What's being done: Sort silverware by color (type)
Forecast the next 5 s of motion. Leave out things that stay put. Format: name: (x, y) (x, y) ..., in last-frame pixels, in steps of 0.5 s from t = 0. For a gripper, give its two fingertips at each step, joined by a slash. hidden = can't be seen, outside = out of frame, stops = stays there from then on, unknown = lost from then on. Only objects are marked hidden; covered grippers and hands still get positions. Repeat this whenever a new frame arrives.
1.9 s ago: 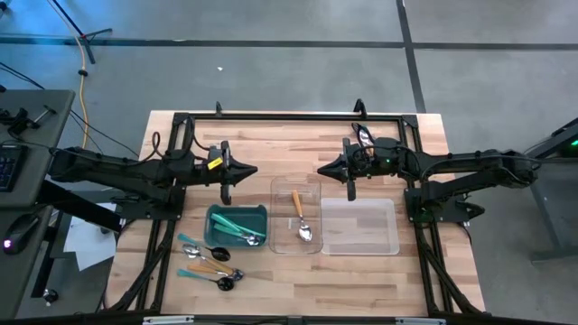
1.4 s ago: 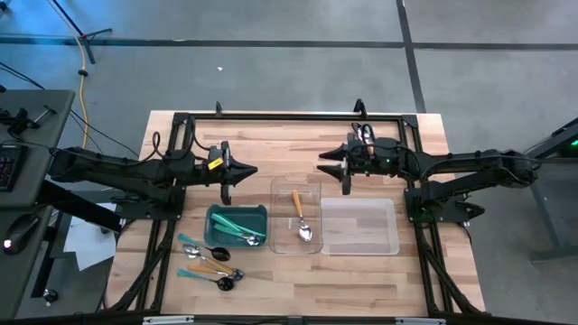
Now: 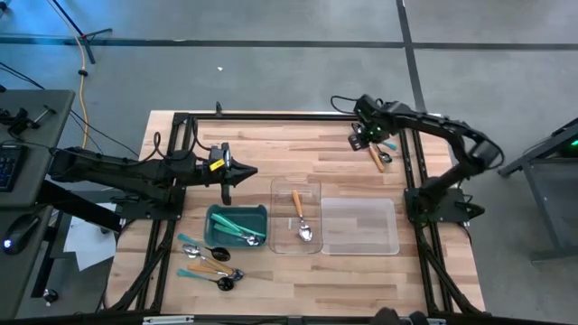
wooden-handled metal spoon: (372, 152) (372, 152) (372, 152) (370, 152) (368, 153) hidden hidden (318, 168) (316, 172) (312, 179) (305, 190)
robot's right gripper: (363, 146)/(373, 142) (364, 151)/(374, 147) (363, 153)/(372, 150) (366, 153)/(369, 152) (366, 154)/(367, 154) (343, 156)/(344, 155) (328, 153)/(329, 152) (318, 170)/(318, 169) (313, 177)/(313, 176) (313, 177)/(313, 176) (309, 179)/(309, 178)

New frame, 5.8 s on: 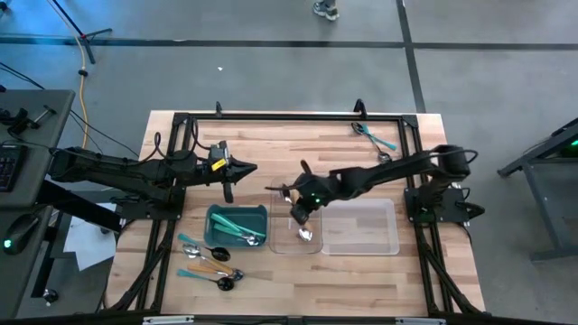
wooden-handled metal spoon: (293, 207) (295, 214) (297, 219) stops
robot's right gripper: (295, 209)/(295, 208) (296, 215)/(297, 214) (296, 215)/(298, 214) (295, 215)/(299, 211) (319, 188)/(321, 182) (330, 184)/(330, 179) (326, 179)/(326, 173) (326, 180)/(326, 173) (326, 180)/(326, 174) stops

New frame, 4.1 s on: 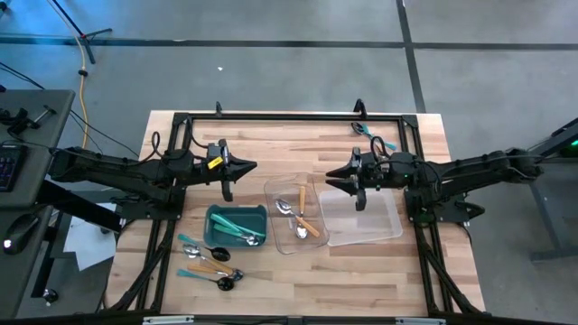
robot's left gripper: (257, 164)/(257, 164) (257, 164)/(257, 164) (256, 161)/(257, 164) (256, 159)/(258, 170) (255, 164)/(257, 176) (229, 211)/(224, 224) (206, 266)/(200, 278) (204, 267)/(201, 279) (205, 263)/(203, 275) stops

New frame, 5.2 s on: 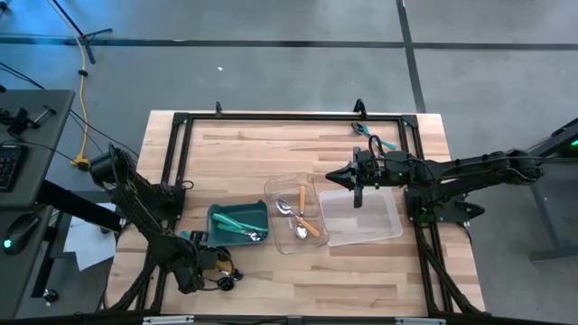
wooden-handled metal spoon: (216, 271) (217, 272) (216, 273) (217, 276) (219, 267) (237, 217) (258, 174) (274, 170) (275, 170) (277, 169) (282, 167)
robot's left gripper: (204, 262)/(202, 269) (203, 268)/(202, 271) (202, 268)/(201, 270) (207, 265)/(206, 268) (201, 279)/(200, 281) (237, 208)/(237, 211) (258, 178)/(258, 181) (272, 178)/(272, 181) (273, 179)/(273, 181) (273, 177)/(273, 179) (284, 176)/(284, 179)
robot's right gripper: (326, 176)/(326, 176) (326, 176)/(326, 176) (326, 176)/(326, 176) (326, 176)/(326, 176) (326, 176)/(326, 176) (326, 176)/(326, 176) (326, 176)/(326, 176) (326, 178)/(326, 178) (326, 178)/(326, 178) (319, 176)/(319, 176) (303, 176)/(305, 166)

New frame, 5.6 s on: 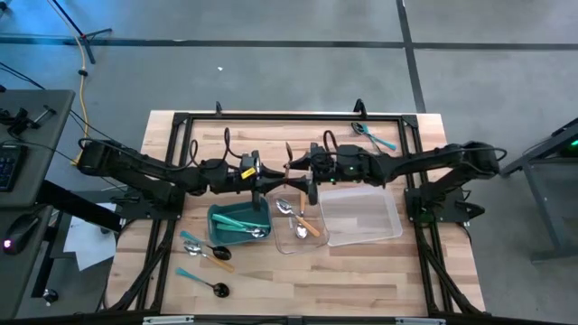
wooden-handled metal spoon: (288, 164) (289, 166) (290, 167) (295, 169) (304, 173) (313, 176) (306, 173) (300, 179) (297, 193) (294, 208) (295, 216)
robot's left gripper: (287, 176)/(287, 179) (287, 176)/(287, 179) (287, 174)/(287, 178) (269, 171)/(270, 179) (246, 168)/(246, 174) (247, 172)/(247, 172) (246, 170)/(246, 170) (244, 163)/(244, 163) stops
robot's right gripper: (283, 179)/(284, 167) (283, 174)/(284, 167) (283, 172)/(284, 170) (297, 173)/(297, 171) (312, 181)/(312, 179) (310, 183)/(310, 181) (308, 180)/(308, 178) (293, 203)/(294, 201) (293, 215)/(295, 214) stops

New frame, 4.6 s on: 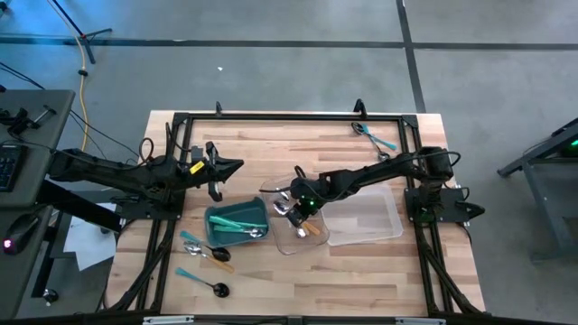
wooden-handled metal spoon: (294, 210) (296, 218) (299, 222) stops
robot's left gripper: (244, 162)/(244, 162) (244, 161)/(244, 161) (244, 161)/(244, 161) (243, 160)/(243, 160) (245, 161)/(245, 161) (253, 167)/(253, 167) (253, 166)/(253, 166) (253, 166)/(253, 166) (252, 162)/(253, 164) (253, 174)/(253, 185) (237, 238)/(230, 249)
robot's right gripper: (295, 218)/(297, 216) (294, 218)/(296, 216) (295, 205)/(297, 202) (335, 186)/(335, 185) (327, 173)/(327, 173) stops

